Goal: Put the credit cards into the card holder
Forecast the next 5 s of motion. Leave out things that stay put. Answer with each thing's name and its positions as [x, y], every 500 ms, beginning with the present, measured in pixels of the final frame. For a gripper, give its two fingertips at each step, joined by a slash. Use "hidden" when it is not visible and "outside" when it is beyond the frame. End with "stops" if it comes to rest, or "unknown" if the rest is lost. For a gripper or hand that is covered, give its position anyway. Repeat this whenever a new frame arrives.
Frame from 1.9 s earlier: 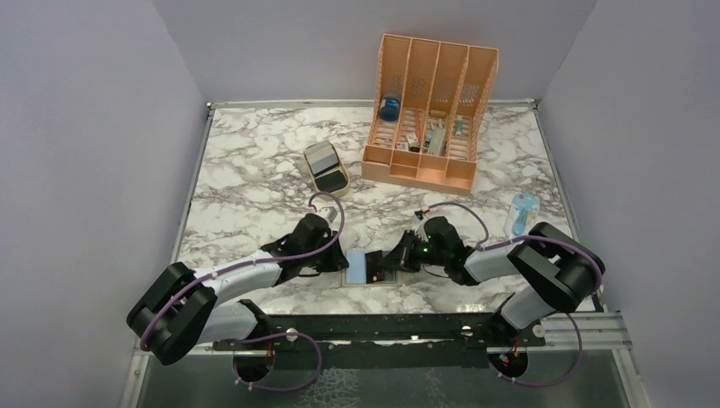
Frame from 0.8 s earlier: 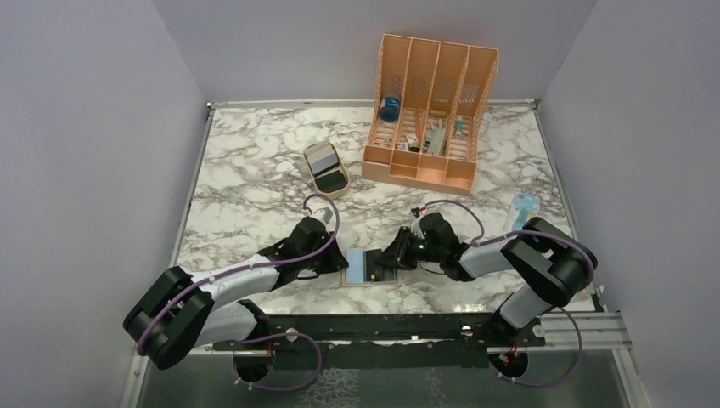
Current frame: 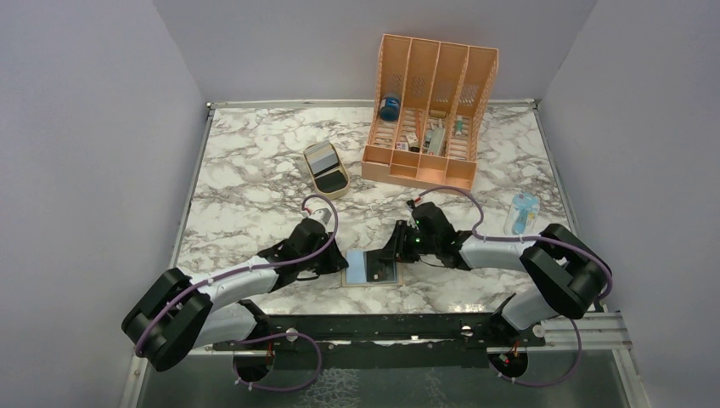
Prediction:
black credit card: [379, 266] [378, 267] [376, 269] [376, 270] [374, 271] [366, 271] [357, 272] [349, 273] stops
robot's left gripper: [344, 264]/[347, 264] [344, 265]/[347, 265] [341, 270]/[344, 270] [341, 270]/[345, 269] [341, 270]/[347, 269] [341, 270]/[348, 268] [341, 270]/[349, 268] [332, 270]/[345, 268] stops
robot's right gripper: [378, 256]/[383, 258] [379, 260]/[380, 261] [376, 264]/[377, 265] [378, 259]/[388, 261] [364, 263]/[376, 265] [358, 271]/[366, 271] [358, 271]/[366, 270] [374, 269]/[391, 268] stops

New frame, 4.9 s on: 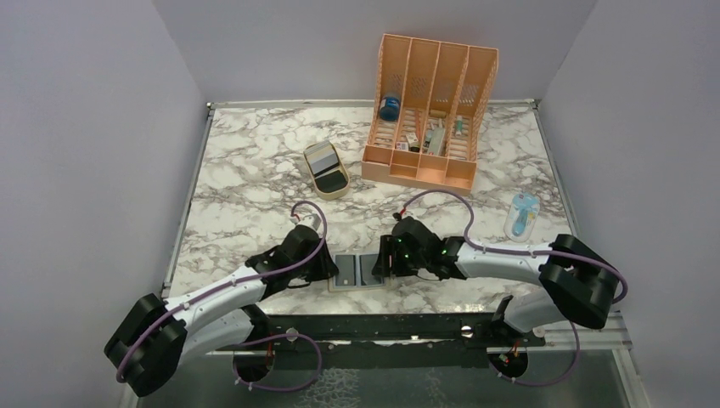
robot's left gripper: [331, 271]/[337, 270] [337, 272]/[338, 271] [341, 271]/[341, 271] [341, 272]/[341, 272] [341, 272]/[341, 272] [341, 272]/[341, 272] [342, 272]/[342, 272] [339, 271]/[345, 270] [345, 255]/[356, 252] [349, 257]/[361, 253] [350, 258]/[362, 253]
robot's right gripper: [373, 271]/[389, 271] [378, 266]/[396, 266] [378, 263]/[395, 263] [376, 266]/[391, 265] [370, 262]/[381, 262] [361, 269]/[374, 267] [355, 269]/[365, 267] [367, 268]/[374, 267] [374, 262]/[382, 261] [381, 266]/[388, 265] [382, 266]/[388, 265]

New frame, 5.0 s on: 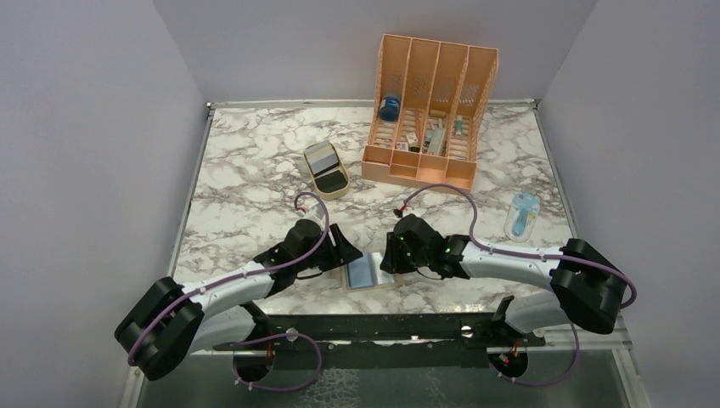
robot's left gripper: [350, 258]/[362, 254] [351, 259]/[363, 255] [354, 259]/[366, 255] [362, 258]/[375, 254] [365, 252]/[378, 248] [349, 248]/[363, 242] [352, 256]/[366, 250] [354, 257]/[368, 252] [366, 260]/[378, 254] [389, 253]/[402, 249] [365, 215]/[382, 214]
robot's right gripper: [382, 266]/[388, 265] [381, 266]/[388, 265] [381, 266]/[388, 265] [382, 267]/[393, 266] [381, 262]/[391, 260] [368, 272]/[376, 270] [372, 274]/[374, 273] [372, 274]/[374, 273] [372, 270]/[381, 268] [396, 261]/[407, 258] [382, 269]/[389, 267]

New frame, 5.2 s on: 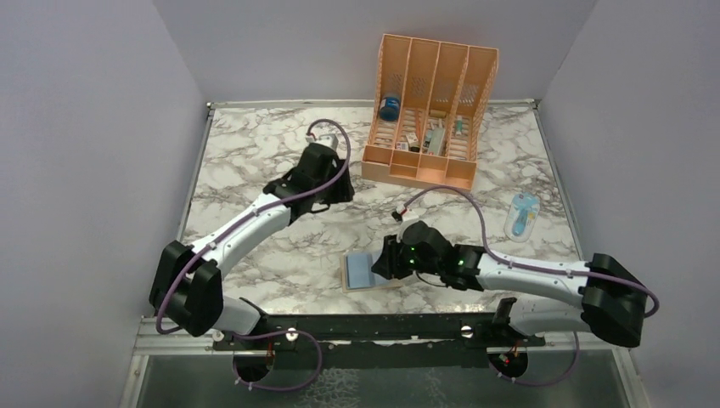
robot's left gripper: [336, 192]/[353, 191] [326, 157]/[341, 164] [328, 167]/[341, 177] [332, 175]/[343, 185] [336, 178]/[336, 178] [330, 172]/[336, 177] [322, 157]/[333, 167] [318, 151]/[329, 162] [318, 153]/[323, 159] [322, 155]/[322, 155] [331, 146]/[331, 146]
robot's right gripper: [373, 268]/[379, 266] [377, 273]/[383, 271] [378, 262]/[387, 260] [382, 256]/[391, 254] stops

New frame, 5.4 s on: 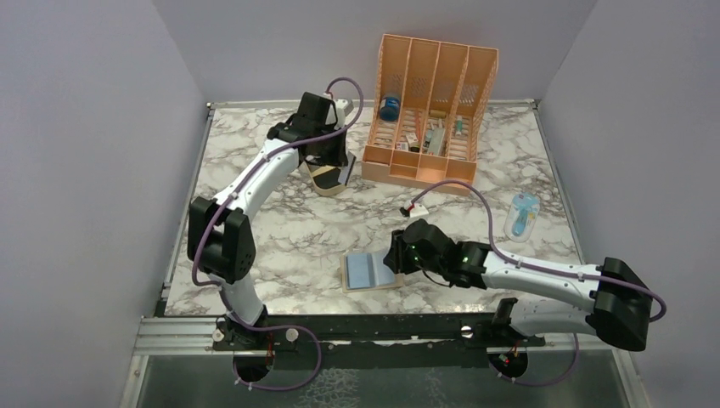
grey credit card with black stripe: [344, 168] [353, 201] [359, 231] [365, 259] [367, 267] [369, 270] stops
robot's left gripper: [347, 163]/[347, 163] [351, 206]/[351, 206] [361, 235]/[361, 235] [364, 251]/[364, 251] [365, 258]/[365, 258] [367, 264]/[367, 264] stops

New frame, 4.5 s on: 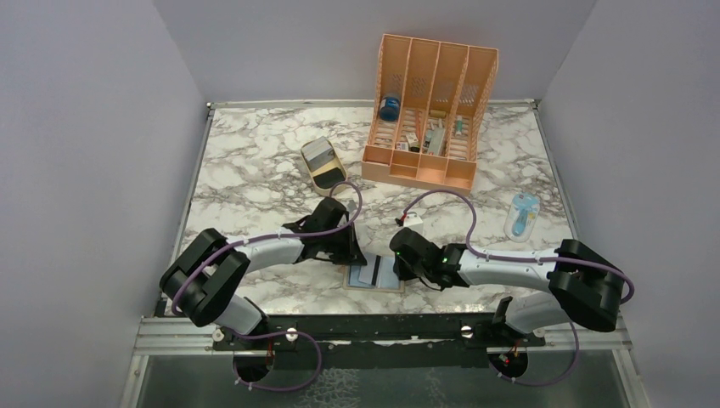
grey credit card with black stripe: [370, 269] [373, 270] [379, 271] [378, 272] [385, 272] [387, 271] stops
robot's left gripper: [365, 261]/[365, 261] [369, 264]/[369, 264] [373, 266]/[374, 265] [370, 266]/[380, 263] [379, 272]/[384, 271] [379, 270]/[389, 269] [370, 233]/[392, 237] [331, 185]/[350, 193] [318, 146]/[334, 158] [313, 147]/[325, 159] [311, 148]/[320, 158]
robot's right gripper: [394, 268]/[396, 268] [394, 268]/[396, 268] [399, 272]/[401, 271] [401, 274]/[403, 274] [400, 273]/[402, 273] [401, 272]/[403, 271] [401, 265]/[405, 264] [401, 259]/[414, 257] [400, 259]/[413, 256] [393, 253]/[407, 251] [398, 248]/[411, 246]

